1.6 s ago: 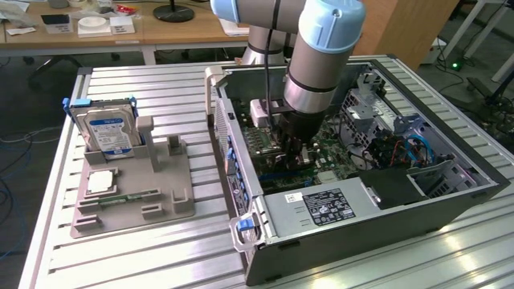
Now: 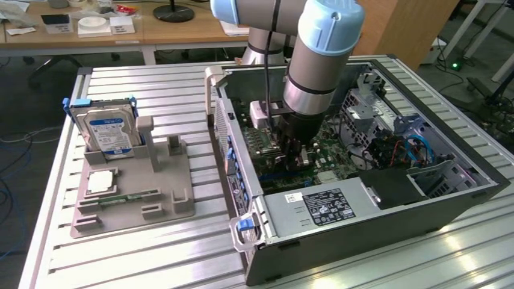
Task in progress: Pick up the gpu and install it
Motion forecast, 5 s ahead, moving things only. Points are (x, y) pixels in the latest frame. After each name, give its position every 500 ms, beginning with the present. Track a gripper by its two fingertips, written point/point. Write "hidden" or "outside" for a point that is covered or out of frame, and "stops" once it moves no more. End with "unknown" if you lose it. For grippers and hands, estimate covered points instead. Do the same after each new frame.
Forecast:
gripper: (283, 165)/(286, 172) (283, 165)/(286, 172) (283, 167)/(286, 174) (283, 167)/(286, 174) (283, 166)/(285, 174) (283, 162)/(287, 173) (285, 158)/(289, 168) (287, 152)/(291, 163) (288, 150)/(292, 160) stops

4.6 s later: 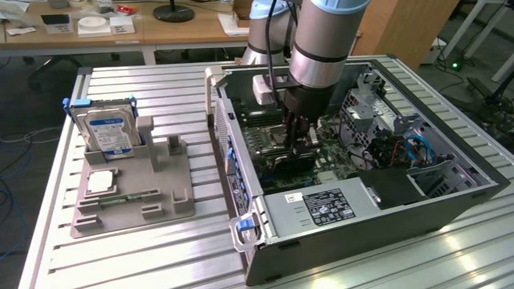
gripper: (289, 147)/(293, 158) (290, 149)/(293, 156) (291, 152)/(291, 152) (291, 152)/(291, 152) (291, 152)/(291, 152) (291, 152)/(291, 152) (288, 153)/(288, 153) (280, 154)/(280, 155) (273, 155)/(273, 156) (268, 155)/(268, 156) (265, 155)/(265, 155)

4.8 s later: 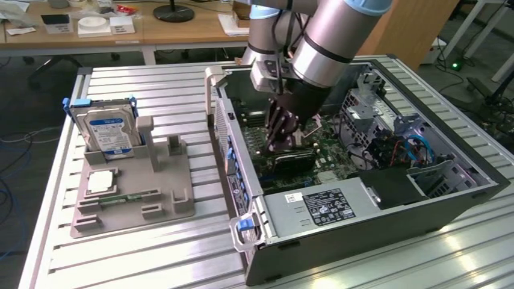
gripper: (266, 155)/(267, 155) (262, 155)/(262, 155) (255, 154)/(255, 154) (253, 153)/(253, 153) (252, 150)/(252, 150) (250, 150)/(250, 151) (249, 152)/(249, 152) (249, 154)/(249, 154) (255, 154)/(255, 154) (262, 154)/(262, 154) (265, 152)/(265, 153)

